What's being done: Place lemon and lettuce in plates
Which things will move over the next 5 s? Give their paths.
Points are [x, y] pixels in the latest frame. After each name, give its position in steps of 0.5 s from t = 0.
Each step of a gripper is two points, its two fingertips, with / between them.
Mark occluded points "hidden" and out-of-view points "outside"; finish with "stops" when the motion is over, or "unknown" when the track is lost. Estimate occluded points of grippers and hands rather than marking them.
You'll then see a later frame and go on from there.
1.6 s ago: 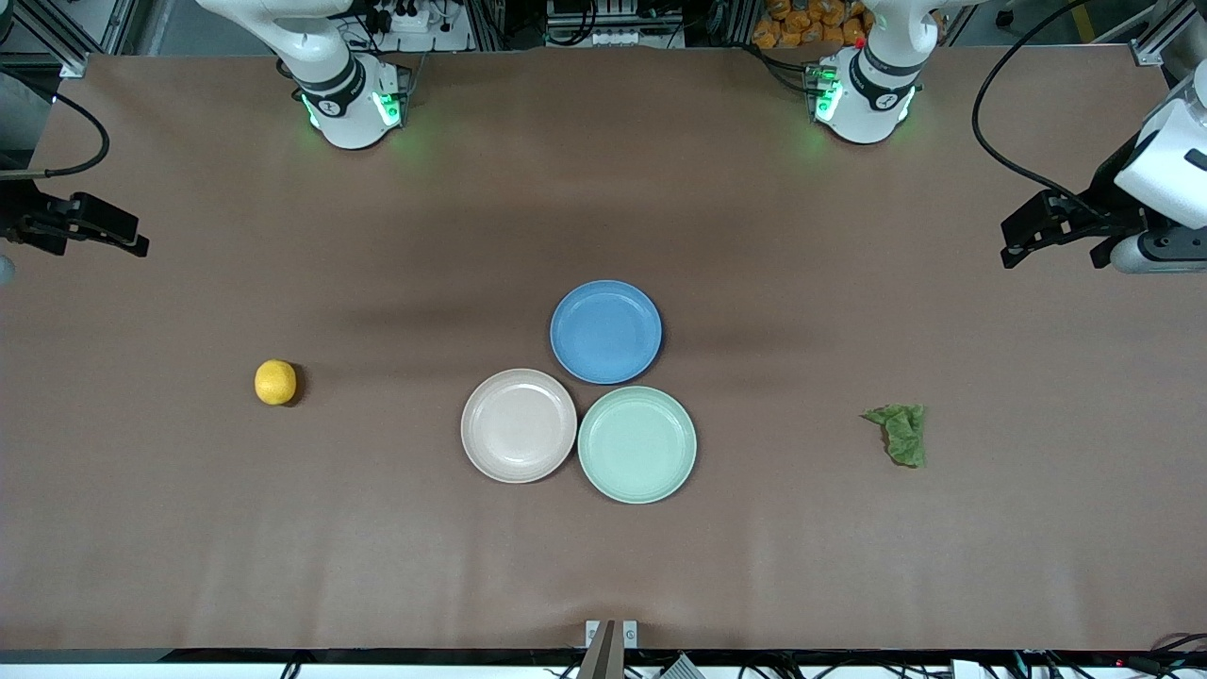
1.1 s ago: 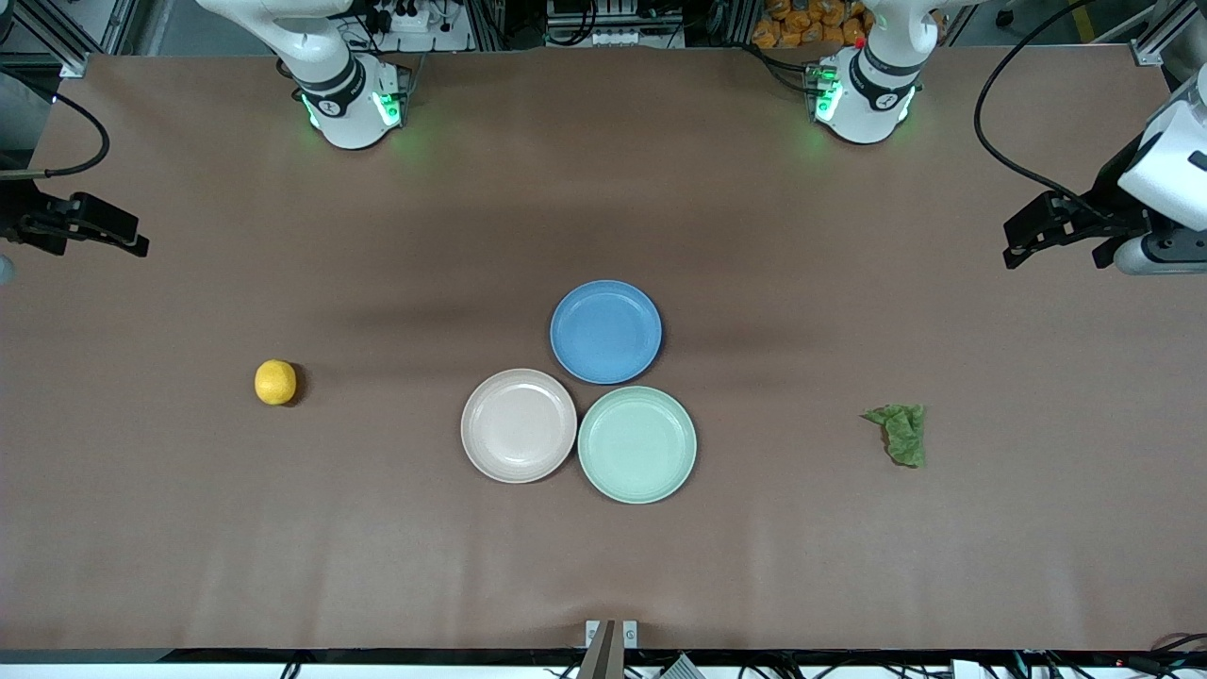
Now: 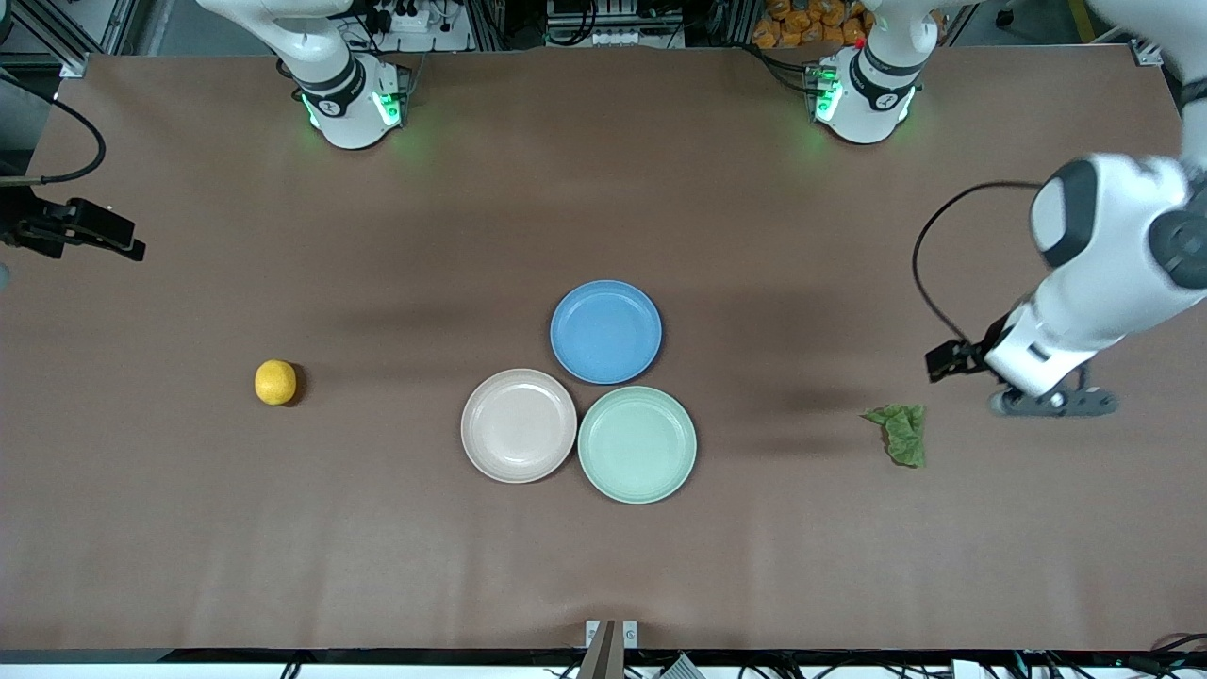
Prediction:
green lettuce leaf: [900, 434] [900, 434] [900, 434] [900, 434] [900, 434] [901, 435] [898, 443] [895, 451] [866, 451] [795, 442] [725, 434]
robot's left gripper: [934, 377]/[996, 377] [894, 411]/[947, 412] [869, 425]/[918, 426] [872, 428]/[921, 430] [877, 428]/[909, 430] [900, 433]/[905, 433] [905, 443]/[908, 443] [897, 450]/[900, 451] [865, 448]/[868, 449] [797, 439]/[799, 440] [737, 433]/[740, 433]
robot's right gripper: [66, 251]/[140, 253] [72, 262]/[144, 265] [134, 302]/[198, 304] [178, 329]/[236, 331] [222, 358]/[275, 358] [249, 379]/[299, 377] [248, 386]/[297, 382] [259, 392]/[307, 388] [257, 393]/[304, 389] [262, 393]/[304, 389] [269, 394]/[301, 391]

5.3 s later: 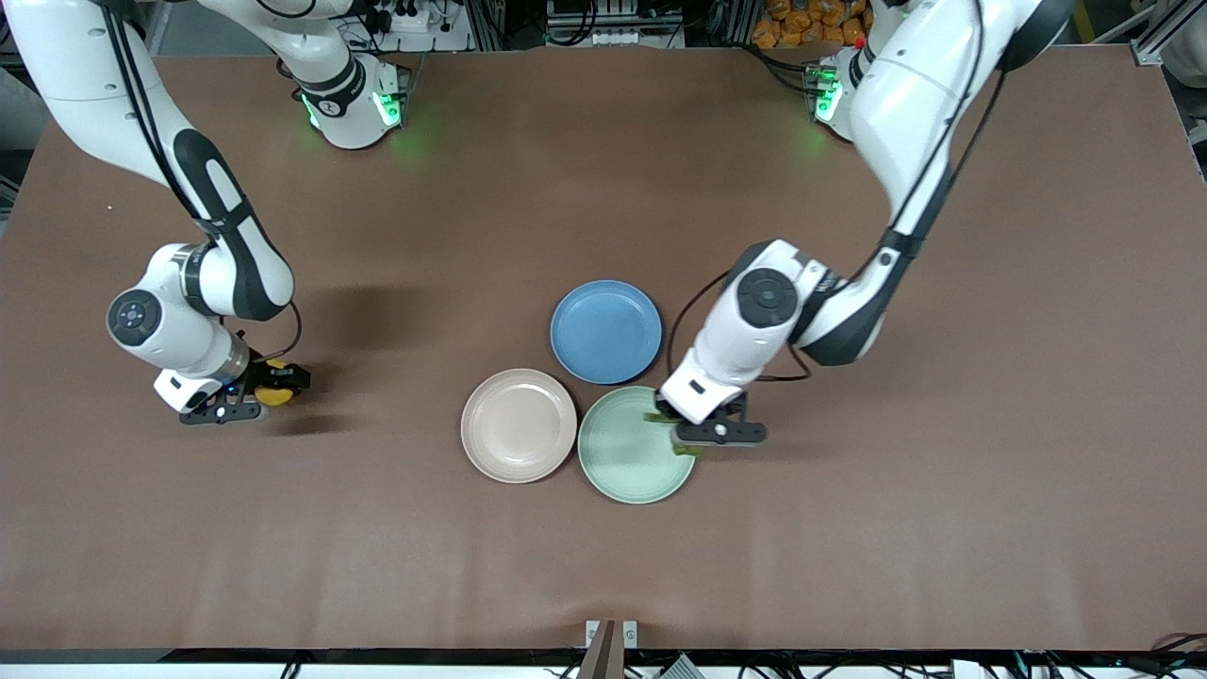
yellow lemon: [274, 385] [273, 391] [324, 393] [397, 391] [462, 397] [481, 404] [495, 412] [507, 419] stops
green lettuce leaf: [679, 428] [643, 434] stops
robot's left gripper: [679, 423]/[682, 423] [639, 429]/[644, 429] [629, 445]/[666, 441] [678, 443]/[734, 433] [747, 410]/[810, 403] [867, 380]/[937, 376] [930, 348]/[1004, 341] [980, 327]/[1060, 323] [973, 310]/[1052, 308] [981, 305]/[1061, 302] [1017, 307]/[1098, 302]
robot's right gripper: [267, 394]/[299, 390] [266, 401]/[298, 397] [318, 403]/[349, 403] [388, 397]/[418, 399] [456, 402]/[487, 406] [482, 413]/[512, 417] [501, 420]/[534, 424] [495, 420]/[539, 426] [491, 421]/[538, 427] [447, 426]/[497, 429] [386, 438]/[439, 437]

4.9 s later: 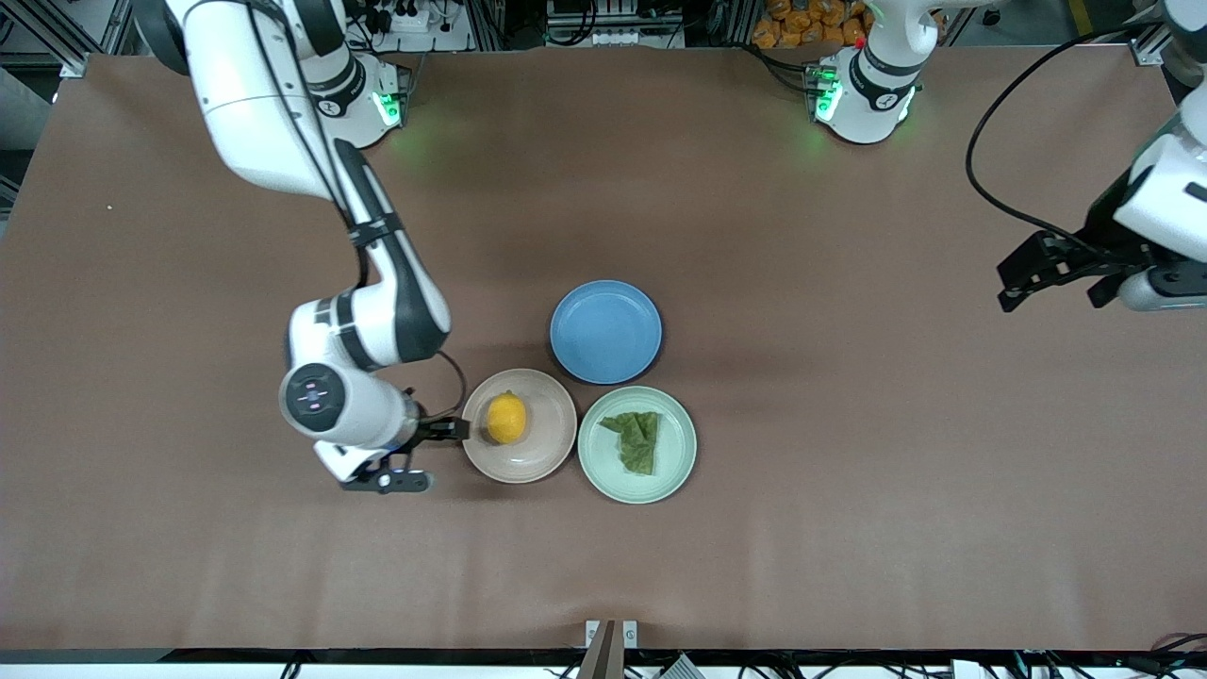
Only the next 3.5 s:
robot's left gripper: [1005, 306]/[1087, 302] [1035, 307]/[1117, 299] [1032, 303]/[1113, 295] [1015, 288]/[1096, 282] [1007, 277]/[1088, 271] [991, 266]/[1072, 262] stops
robot's right gripper: [406, 434]/[458, 434] [314, 433]/[366, 430] [230, 424]/[286, 420] [164, 399]/[223, 395] [121, 352]/[185, 348] [92, 282]/[162, 275] [62, 251]/[138, 244] [62, 247]/[138, 240]

